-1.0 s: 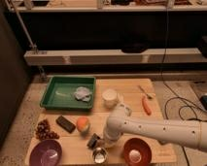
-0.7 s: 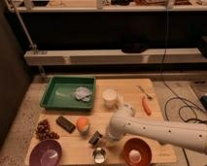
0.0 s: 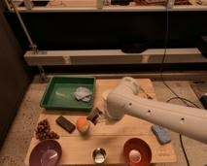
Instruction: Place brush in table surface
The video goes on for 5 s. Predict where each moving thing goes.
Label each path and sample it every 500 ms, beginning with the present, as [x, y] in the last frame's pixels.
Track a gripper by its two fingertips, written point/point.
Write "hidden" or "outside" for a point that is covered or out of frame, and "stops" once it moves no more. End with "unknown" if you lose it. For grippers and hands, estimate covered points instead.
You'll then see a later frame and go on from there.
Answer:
paintbrush with dark bristles: [102, 118] [95, 109] [100, 109] [117, 108] [133, 105] [127, 110] [119, 114] [115, 120] [114, 126] [114, 126] [111, 128]
robot's right gripper: [109, 118]/[109, 120] [98, 107]/[99, 108] [107, 109]/[107, 111] [129, 111]/[129, 113] [140, 109]/[140, 111] [134, 114]/[134, 116] [122, 116]/[122, 118] [121, 122]/[120, 124] [120, 127]/[120, 132] [119, 121]/[119, 139] [117, 118]/[118, 138]

